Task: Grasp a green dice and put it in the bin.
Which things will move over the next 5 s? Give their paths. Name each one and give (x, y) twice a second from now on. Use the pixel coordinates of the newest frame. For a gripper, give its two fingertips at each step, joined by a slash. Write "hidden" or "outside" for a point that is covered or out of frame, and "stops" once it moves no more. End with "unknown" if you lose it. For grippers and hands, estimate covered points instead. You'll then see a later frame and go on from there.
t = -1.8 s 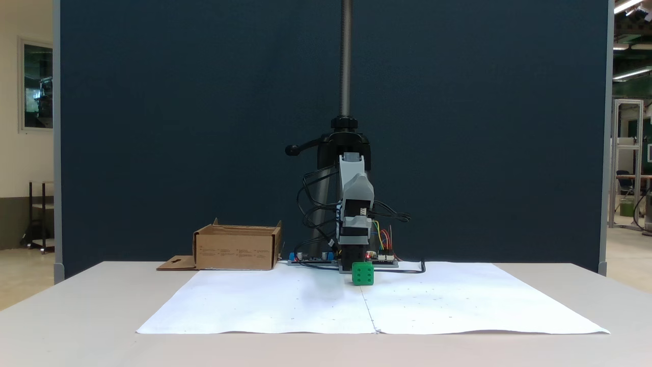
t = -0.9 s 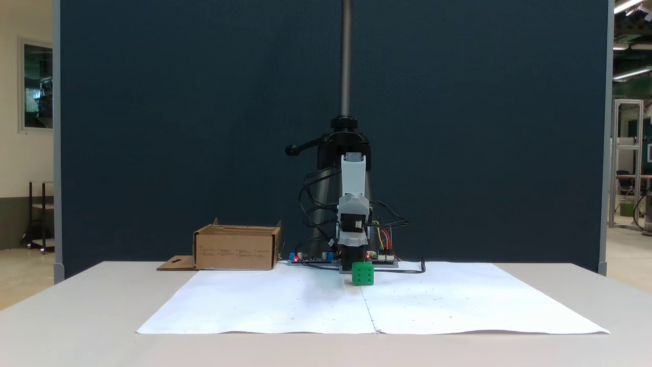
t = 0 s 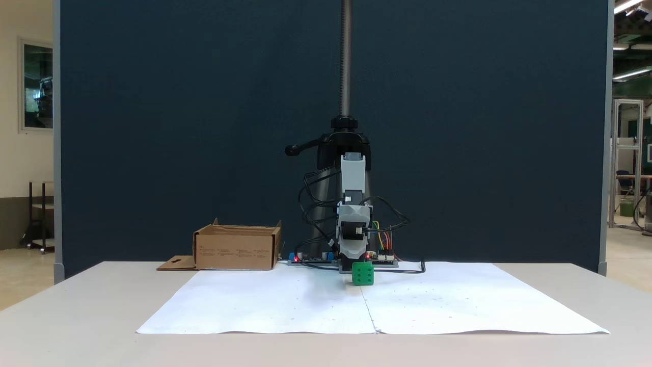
gripper: (358, 211)/(358, 243) (356, 213)/(355, 241) (361, 219)/(361, 237) (370, 229)/(368, 236) (366, 239)/(362, 242) (364, 250)/(359, 250) (363, 257)/(359, 254) (361, 260)/(359, 257) (360, 264)/(360, 262) (364, 267)/(362, 265) (368, 272)/(364, 270)

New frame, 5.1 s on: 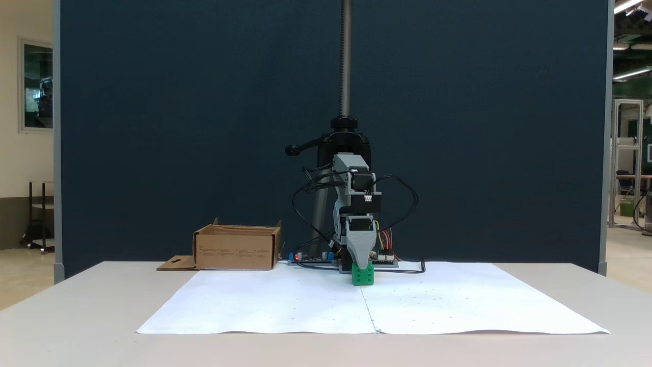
green dice: (363, 273) (363, 273) (363, 273) (363, 273) (363, 273) (363, 273) (363, 273) (363, 273) (363, 273) (358, 270) (334, 254)
gripper: (368, 273)/(364, 271) (368, 279)/(364, 277) (369, 281)/(365, 278) (365, 283)/(364, 280) (364, 284)/(364, 281) (366, 287)/(365, 283) (367, 287)/(366, 285) (367, 288)/(366, 286) (367, 289)/(366, 287) (366, 289)/(366, 288) (327, 257)/(335, 265)

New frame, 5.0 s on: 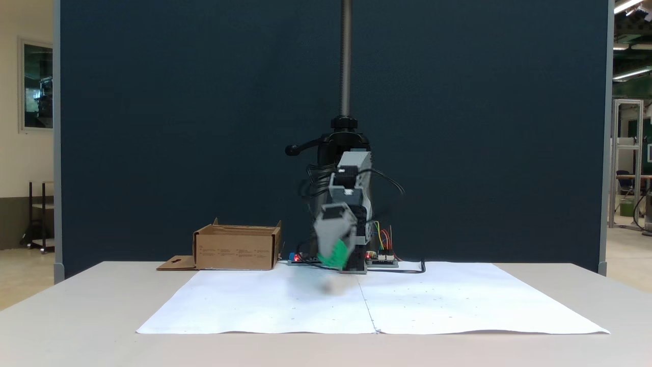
green dice: (334, 254) (251, 180) (239, 191) hidden hidden hidden hidden hidden hidden hidden hidden
gripper: (327, 257)/(335, 265) (228, 174)/(237, 188) (226, 191)/(233, 203) (226, 219)/(236, 229) (221, 199)/(236, 216) (232, 139)/(245, 170) (335, 165)/(340, 197) (362, 230)/(363, 256) (362, 248)/(359, 275) (360, 218)/(356, 250) (358, 192)/(355, 226)

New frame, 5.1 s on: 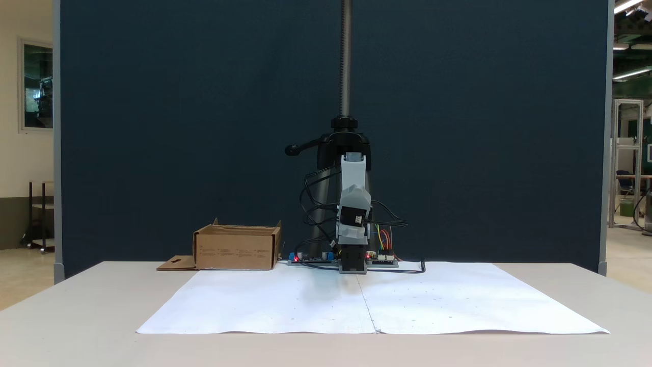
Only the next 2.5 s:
gripper: (359, 189)/(355, 223) (365, 173)/(359, 204) (376, 172)/(371, 204) (368, 172)/(363, 204) (367, 172)/(361, 204) (360, 172)/(354, 204)

